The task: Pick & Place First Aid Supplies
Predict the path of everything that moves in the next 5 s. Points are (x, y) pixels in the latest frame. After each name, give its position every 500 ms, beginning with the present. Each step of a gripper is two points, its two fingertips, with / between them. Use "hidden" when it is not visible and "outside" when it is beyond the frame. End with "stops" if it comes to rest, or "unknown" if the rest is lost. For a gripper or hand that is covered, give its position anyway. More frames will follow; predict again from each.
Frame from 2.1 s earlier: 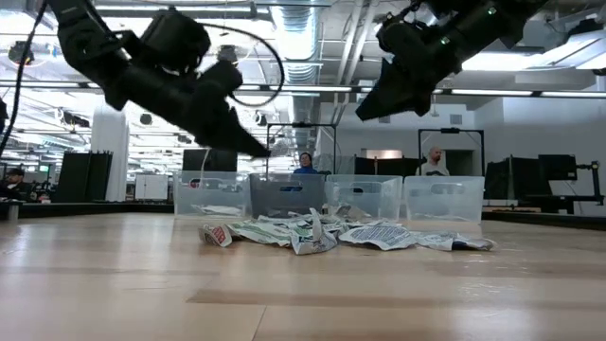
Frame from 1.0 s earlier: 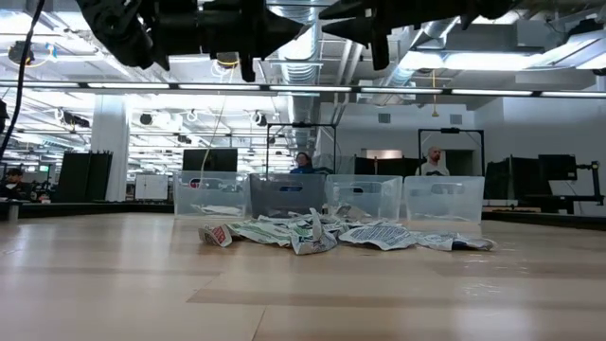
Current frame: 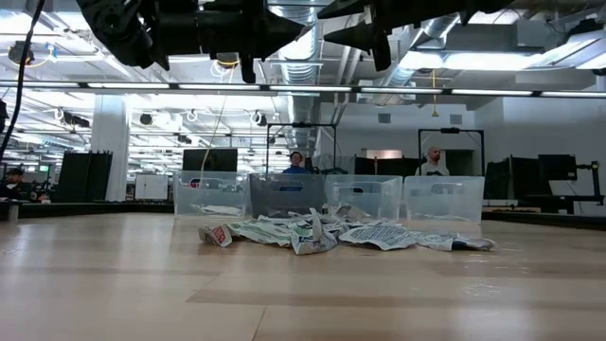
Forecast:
small white sachet: (312, 19) (325, 26) (325, 31) (326, 31) (354, 65) (390, 108) (425, 151) (427, 186) (428, 215) stops
robot's left gripper: (304, 29)/(305, 29) (323, 28)/(323, 27) (325, 30)/(325, 29) (324, 31)/(325, 28) (303, 46)/(307, 34) (266, 68)/(269, 58) (260, 81)/(264, 72) (259, 83)/(263, 74) (254, 100)/(258, 92) (249, 86)/(250, 70) (214, 118)/(213, 99)
robot's right gripper: (318, 19)/(324, 38) (318, 19)/(324, 38) (318, 17)/(322, 32) (320, 24)/(320, 24) (325, 39)/(325, 39) (390, 112)/(390, 112) (421, 126)/(423, 125) (417, 131)/(426, 128) (379, 114)/(386, 113) (370, 127)/(375, 127) (363, 106)/(368, 109)

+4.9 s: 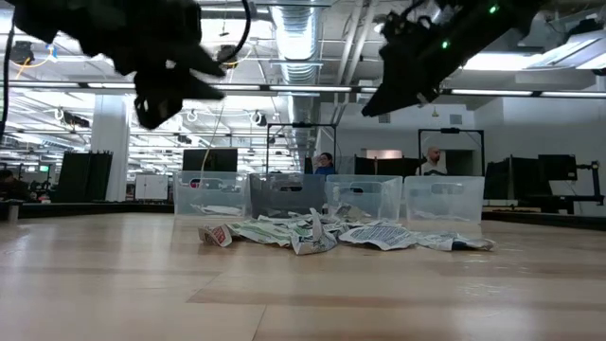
red and green printed packet: (244, 233) (244, 233) (244, 233) (245, 233) (250, 232) (267, 210) (292, 45) hidden hidden hidden hidden
robot's left gripper: (223, 94)/(223, 74) (195, 202)/(189, 195) (224, 207)/(210, 208) (215, 226)/(199, 230) (212, 237)/(204, 239) (232, 183)/(232, 182) (291, 27)/(290, 25) outside outside outside outside
robot's right gripper: (363, 113)/(368, 114) (375, 82)/(378, 90) (394, 73)/(394, 82) (394, 77)/(394, 85) (395, 78)/(395, 86) (395, 78)/(396, 87) (391, 59)/(388, 69) (375, 13)/(370, 24) outside outside outside

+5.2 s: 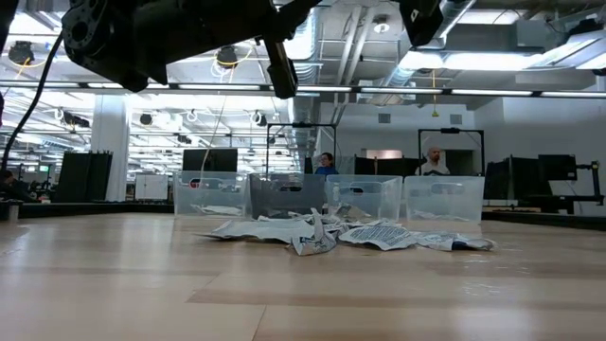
red and green printed packet: hidden hidden (376, 72) (405, 123) (429, 151) (432, 167) (440, 213) stops
robot's left gripper: outside outside outside (241, 14)/(240, 2) (234, 53)/(237, 45) (229, 73)/(232, 67) (235, 78)/(238, 71) (241, 80)/(242, 72) (238, 81)/(236, 69) (224, 50)/(218, 34) (218, 54)/(212, 36)
robot's right gripper: outside outside (374, 70)/(374, 70) (402, 123)/(402, 123) (425, 147)/(425, 147) (424, 150)/(431, 146) (393, 144)/(400, 142) (347, 111)/(350, 113) (344, 90)/(345, 94) (350, 95)/(351, 106) (322, 145)/(324, 154)

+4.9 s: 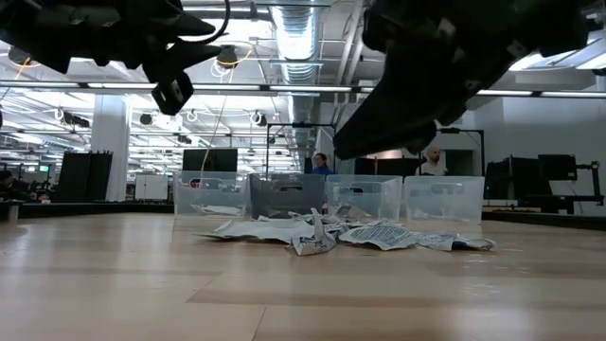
robot's left gripper: (219, 49)/(213, 31) (218, 76)/(213, 59) (220, 47)/(215, 30) (229, 45)/(225, 33) (237, 66)/(236, 56) (237, 93)/(238, 87) (245, 137)/(241, 133) (260, 165)/(255, 161) (270, 190)/(263, 184) (263, 219)/(257, 215) (262, 221)/(259, 218)
robot's right gripper: (332, 146)/(333, 155) (398, 167)/(398, 170) (415, 173)/(417, 173) (398, 149)/(401, 149) (411, 141)/(413, 140) (398, 165)/(399, 165) (375, 175)/(376, 175) (364, 152)/(365, 153) (360, 143)/(361, 145) stops

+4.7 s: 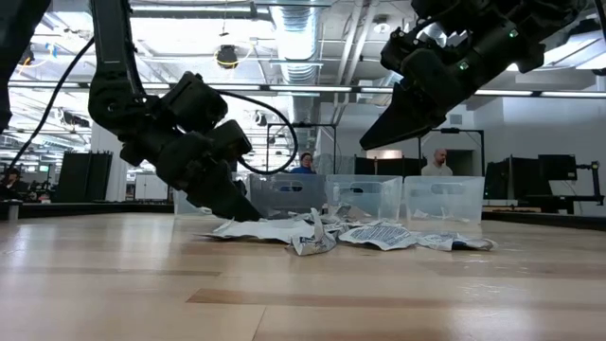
slim white bandage packet: (283, 220) (289, 212) (291, 142) (294, 71) (278, 85) (237, 133) (224, 157) (216, 209) stops
robot's left gripper: (263, 222)/(257, 217) (260, 220)/(260, 220) (274, 163)/(274, 163) (276, 77)/(276, 77) (261, 92)/(261, 92) (221, 139)/(221, 139) (214, 141)/(217, 141) (219, 140)/(224, 140) (236, 136)/(240, 134) (239, 117)/(238, 106) (239, 156)/(226, 150)
robot's right gripper: (361, 145)/(362, 147) (361, 145)/(362, 147) (361, 143)/(363, 146) (361, 143)/(362, 146) (354, 145)/(355, 144) (358, 155)/(359, 152) (360, 158)/(362, 155) (359, 157)/(360, 154) (355, 151)/(357, 151) (359, 119)/(357, 121) (385, 103)/(383, 109)

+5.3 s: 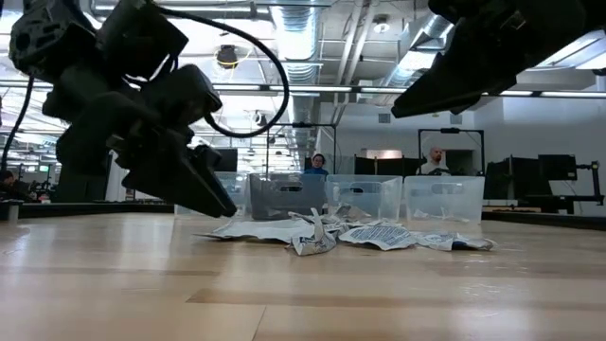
flat white gauze packet: (265, 230) (265, 230) (268, 227) (268, 228) (269, 229) (273, 229) (283, 227) (290, 226) stops
robot's left gripper: (233, 208)/(221, 207) (240, 210)/(231, 207) (237, 228)/(230, 223) (246, 214)/(238, 207) (239, 216)/(229, 209) (236, 220)/(227, 212) (244, 235)/(236, 228) (240, 235)/(239, 235) (259, 159)/(259, 159) (250, 146)/(248, 145) (265, 174)/(251, 175)

